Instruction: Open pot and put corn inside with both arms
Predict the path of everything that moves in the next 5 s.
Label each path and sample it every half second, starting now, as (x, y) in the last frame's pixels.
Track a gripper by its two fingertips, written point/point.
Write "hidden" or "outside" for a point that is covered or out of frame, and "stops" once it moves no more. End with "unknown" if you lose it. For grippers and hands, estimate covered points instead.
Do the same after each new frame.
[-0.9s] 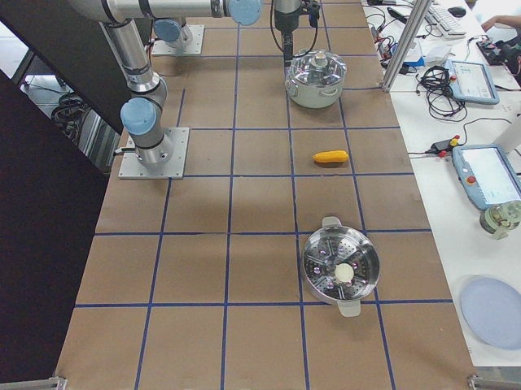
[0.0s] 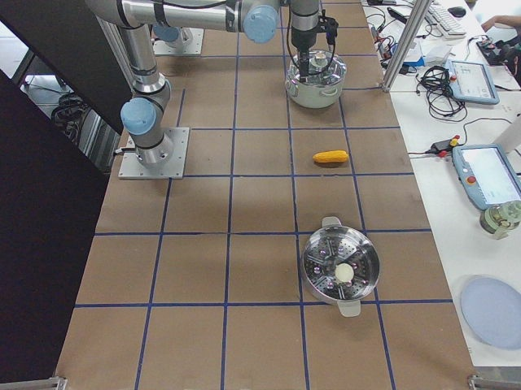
yellow corn cob: (331, 157) (331, 157) (331, 157) (329, 148) (328, 136) (326, 121) (322, 104) (318, 86) stops
glass pot lid: (317, 67) (317, 67) (317, 67) (317, 60) (317, 51) (317, 45) (314, 43) (312, 41) stops
left gripper: (304, 80)/(304, 72) (318, 117)/(317, 109) (331, 154)/(331, 146) (334, 155)/(333, 148) (332, 142)/(332, 136) (329, 127)/(329, 122) (325, 110)/(324, 104) (320, 92)/(319, 86) (320, 82)/(319, 76) (314, 76)/(313, 69) (295, 68)/(295, 61)
right gripper: outside outside (319, 56)/(326, 59) (319, 50)/(325, 53) (318, 43)/(323, 45) (316, 37)/(321, 40) (313, 35)/(319, 37) (311, 33)/(316, 35) (308, 28)/(315, 30) (306, 24)/(314, 27) outside

